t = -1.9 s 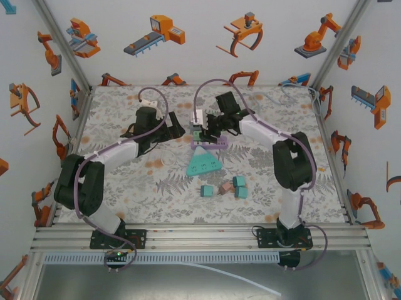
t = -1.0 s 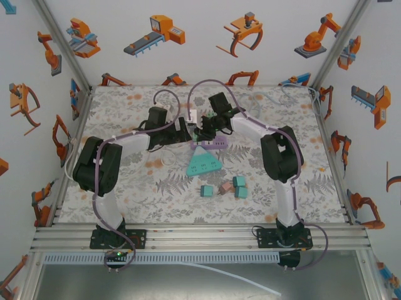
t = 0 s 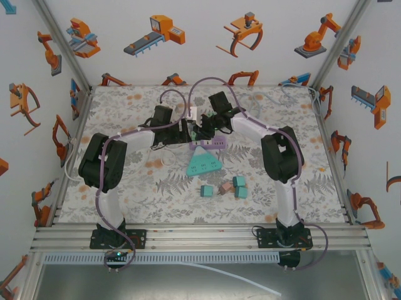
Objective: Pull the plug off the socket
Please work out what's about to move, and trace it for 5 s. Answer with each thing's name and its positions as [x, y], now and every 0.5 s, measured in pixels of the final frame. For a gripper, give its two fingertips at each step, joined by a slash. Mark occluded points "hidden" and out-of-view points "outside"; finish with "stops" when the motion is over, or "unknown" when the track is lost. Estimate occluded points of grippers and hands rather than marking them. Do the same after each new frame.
green cube plug: [195, 135] [197, 126] [210, 127] [216, 152] [221, 174] [220, 181] stops
robot's left gripper: [177, 133]/[189, 132] [174, 134]/[187, 133] [174, 121]/[188, 124] [168, 138]/[183, 149] [169, 151]/[184, 165] [169, 150]/[185, 164] [168, 150]/[185, 164] [164, 148]/[182, 159] [162, 130]/[183, 135] [167, 109]/[186, 108] [184, 105]/[199, 114]
robot's right gripper: [190, 134]/[190, 129] [191, 126]/[192, 119] [207, 122]/[211, 117] [225, 148]/[229, 148] [220, 165]/[224, 166] [219, 170]/[225, 171] [222, 173]/[230, 174] [230, 163]/[239, 164] [216, 127]/[230, 123] [214, 95]/[226, 93] [219, 107]/[228, 111]

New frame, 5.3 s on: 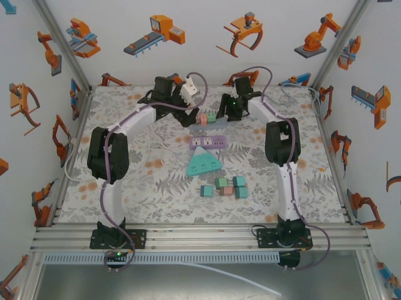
dusty pink cube plug: [195, 119] [195, 119] [195, 119] [195, 119] [195, 119] [195, 119] [195, 119] [193, 119] [193, 119] hidden [194, 111]
blue-grey power strip: [209, 124] [209, 124] [209, 124] [209, 124] [209, 125] [209, 125] [208, 126] [206, 126] [206, 126] [206, 126] [204, 118]
robot's left gripper: [191, 101]/[201, 115] [199, 108]/[203, 117] [202, 113]/[205, 120] [203, 114]/[205, 120] [203, 114]/[206, 119] [203, 114]/[205, 119] [202, 113]/[204, 118] [199, 115]/[202, 120] [198, 112]/[201, 116] [200, 116]/[202, 122] [199, 105]/[202, 110]
robot's right gripper: [219, 109]/[228, 112] [220, 109]/[227, 112] [219, 110]/[227, 112] [219, 110]/[227, 112] [219, 111]/[227, 111] [218, 111]/[227, 110] [218, 111]/[227, 110] [218, 111]/[227, 111] [218, 111]/[227, 111] [219, 112]/[227, 111] [224, 117]/[231, 116]

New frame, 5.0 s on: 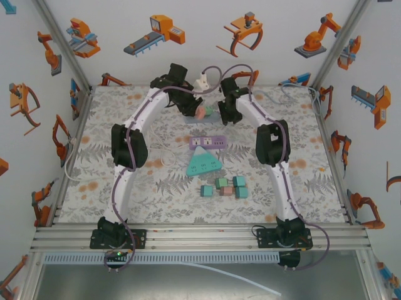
dusty pink cube plug: [194, 111] [192, 121] [202, 130] [209, 133] [205, 128] [198, 120] hidden hidden hidden [206, 202] [206, 202]
green cube plug: [209, 111] [204, 116] [216, 125] [224, 129] stops
salmon plug: [201, 112] [198, 121] [209, 129] [217, 133] stops
blue-grey power strip: [204, 118] [201, 124] [213, 132] [221, 136] stops
purple power strip: [208, 142] [208, 142] [208, 147] [209, 151] stops
robot's left gripper: [199, 105]/[202, 110] [195, 116]/[198, 121] [211, 124]/[213, 130] [216, 125]/[218, 131] [217, 119]/[219, 124] [200, 103]/[205, 106] [194, 160]/[199, 159] [204, 194]/[209, 193] [200, 192]/[206, 191] [202, 194]/[209, 191] [192, 186]/[203, 182]
robot's right gripper: [224, 117]/[231, 116] [225, 124]/[233, 123] [227, 111]/[239, 114] [233, 119]/[243, 121] [233, 119]/[243, 121] [239, 103]/[252, 107] [251, 132]/[263, 138] [254, 140]/[267, 147] [257, 139]/[269, 146] stops

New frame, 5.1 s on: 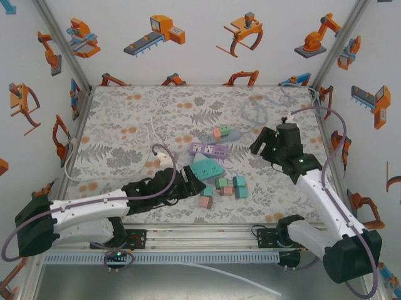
robot's left gripper: [188, 178]/[199, 175] [178, 131]/[189, 130] [193, 118]/[202, 116] [198, 128]/[207, 127] [199, 130]/[207, 130] [201, 130]/[209, 131] [201, 131]/[209, 131] [203, 130]/[209, 131] [202, 128]/[209, 130] [199, 128]/[209, 130] [198, 128]/[207, 130]
robot's right gripper: [258, 137]/[271, 144] [247, 108]/[262, 113] [224, 107]/[239, 106] [216, 120]/[222, 109] [219, 133]/[217, 120] [218, 134]/[217, 128] [218, 134]/[217, 128] [217, 133]/[217, 127] stops

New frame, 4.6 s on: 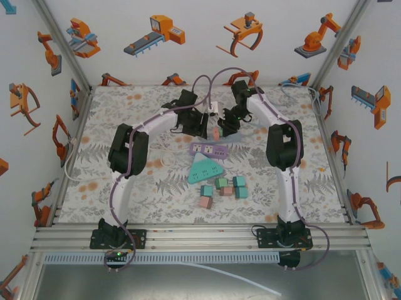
green cube plug: [223, 131] [222, 132] [221, 133] [217, 133] [216, 133] [214, 133] [214, 134] [212, 129] [210, 123] [224, 140] [238, 157]
salmon plug: [216, 134] [214, 134] [214, 134] [210, 134] [208, 134] [206, 134] stops
blue-grey power strip: [221, 138] [220, 139] [220, 139] [217, 139] [216, 139] [214, 140] stops
robot's left gripper: [199, 128]/[209, 130] [197, 128]/[207, 130] [197, 127]/[206, 129] [195, 126]/[204, 129] [190, 129]/[201, 129] [190, 129]/[202, 129] [190, 130]/[201, 130] [191, 130]/[201, 131] [191, 130]/[200, 131] [190, 130]/[200, 131] [180, 124]/[191, 125]
robot's right gripper: [216, 132]/[216, 127] [215, 131]/[215, 126] [214, 134]/[214, 129] [210, 132]/[210, 127] [209, 133]/[209, 127] [208, 133]/[208, 128] [207, 134]/[208, 129] [206, 134]/[208, 128] [201, 122]/[203, 116] [211, 120]/[214, 114] [244, 129]/[250, 130]

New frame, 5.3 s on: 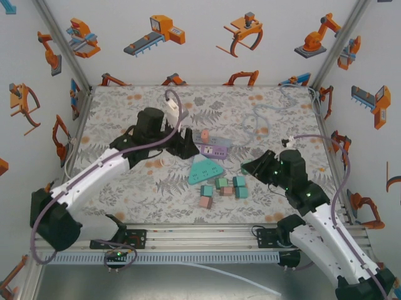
green cube plug: [247, 167] [236, 191] [226, 204] stops
robot's left gripper: [189, 135]/[199, 141] [195, 173]/[198, 199] [200, 188]/[199, 213] [200, 187]/[198, 212] [199, 184]/[198, 210] [191, 168]/[199, 191] [168, 138]/[188, 145] [156, 131]/[175, 124] [171, 126]/[188, 119] [177, 129]/[191, 123] [180, 131]/[191, 126]
robot's right gripper: [251, 156]/[255, 160] [239, 189]/[243, 193] [229, 192]/[233, 196] [228, 192]/[233, 197] [234, 194]/[240, 200] [243, 179]/[251, 185] [226, 149]/[248, 145] [207, 130]/[224, 114] [197, 132]/[207, 116] [196, 137]/[202, 125] [195, 135]/[198, 127]

